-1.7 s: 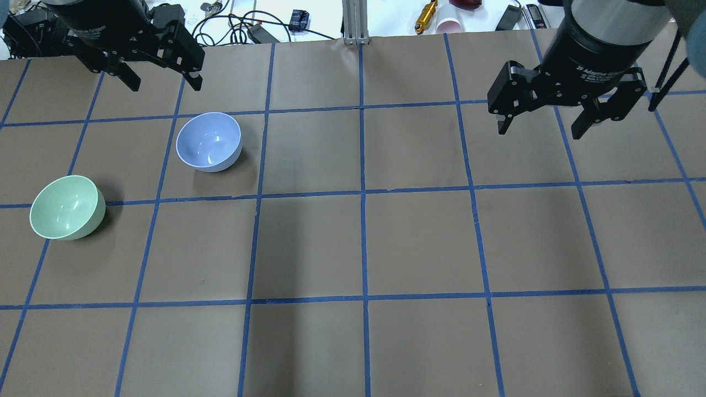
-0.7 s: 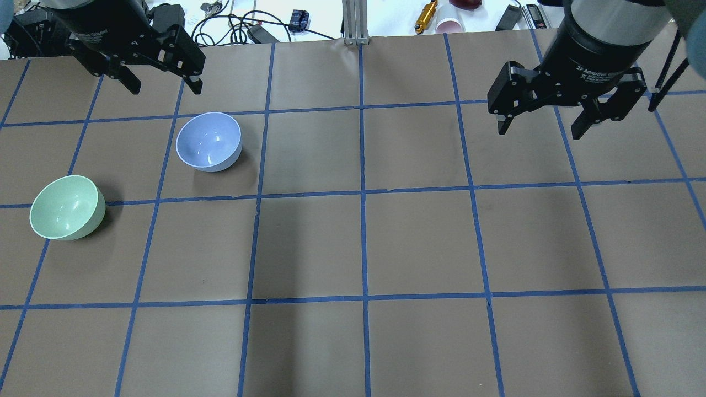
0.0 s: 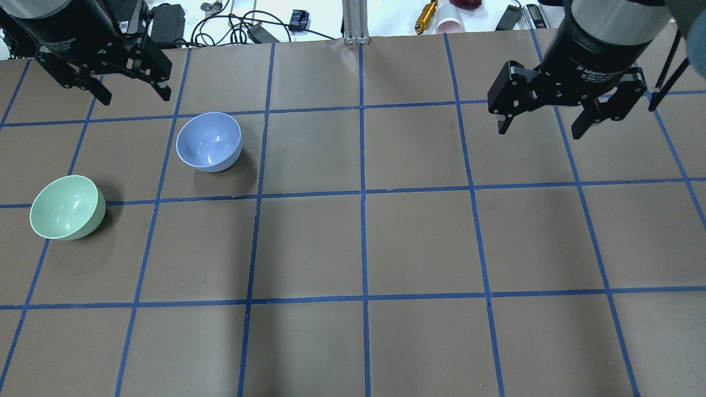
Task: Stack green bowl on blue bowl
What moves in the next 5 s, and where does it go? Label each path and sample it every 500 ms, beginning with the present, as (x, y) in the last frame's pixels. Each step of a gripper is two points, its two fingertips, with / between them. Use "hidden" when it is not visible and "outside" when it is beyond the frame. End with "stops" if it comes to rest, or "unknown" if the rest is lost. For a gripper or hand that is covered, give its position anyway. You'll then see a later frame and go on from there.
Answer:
robot's left gripper: (113, 101)/(167, 97) (82, 125)/(134, 119) (30, 148)/(78, 145) outside/(36, 175) outside/(30, 188) (12, 188)/(44, 192) (21, 201)/(52, 204) (33, 214)/(63, 216) (41, 217)/(64, 219) (54, 219)/(58, 219) (53, 218)/(57, 218)

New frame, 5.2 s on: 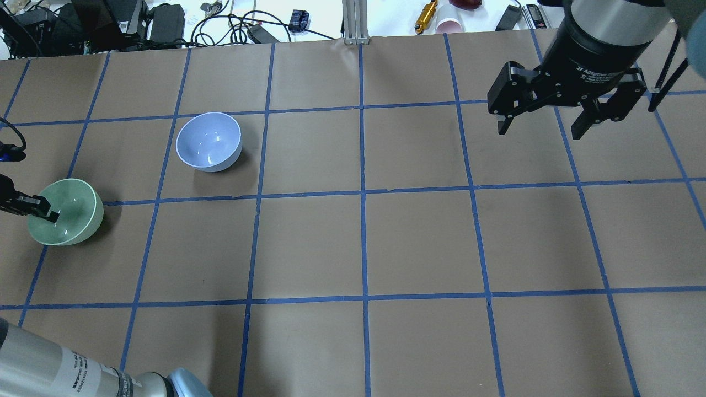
green bowl: (65, 212) (65, 214) (72, 199) (101, 167) (157, 132) (178, 119) (183, 122) (192, 128) (206, 138) stops
robot's left gripper: (54, 219)/(57, 219) (51, 220)/(54, 220) (48, 214)/(51, 214) (84, 180)/(87, 180) (142, 149)/(145, 148) (161, 137)/(164, 136) (168, 139)/(170, 138) (175, 143)/(177, 142) (167, 141)/(183, 135) (148, 131)/(182, 121) (161, 111)/(205, 112)

